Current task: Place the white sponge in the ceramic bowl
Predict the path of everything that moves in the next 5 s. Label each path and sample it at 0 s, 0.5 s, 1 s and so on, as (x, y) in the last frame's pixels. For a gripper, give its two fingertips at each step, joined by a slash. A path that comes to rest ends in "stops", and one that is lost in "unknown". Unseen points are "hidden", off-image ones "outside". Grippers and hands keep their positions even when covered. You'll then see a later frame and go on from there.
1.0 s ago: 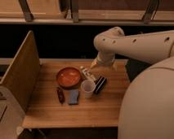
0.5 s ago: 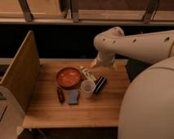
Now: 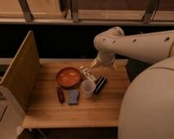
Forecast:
robot's right gripper: (94, 69)/(114, 71) (94, 69)/(114, 71) (94, 69)/(114, 71) (78, 76)/(98, 74) (73, 82)/(92, 78) (72, 84)/(91, 80) (75, 84)/(94, 85) (80, 79)/(98, 85) (78, 81)/(96, 88) (69, 92)/(89, 96) (68, 93)/(87, 96)

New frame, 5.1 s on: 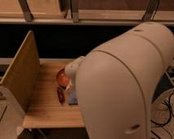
robot's right gripper: (69, 93)/(87, 96) (69, 94)/(87, 96) (68, 97)/(86, 100) (66, 100)/(84, 101) (67, 102)/(83, 103) (69, 101)/(79, 101) (72, 101)/(73, 101) (71, 99)/(72, 99) (64, 93)/(65, 93) (65, 82)/(66, 82) (70, 74)/(71, 74)

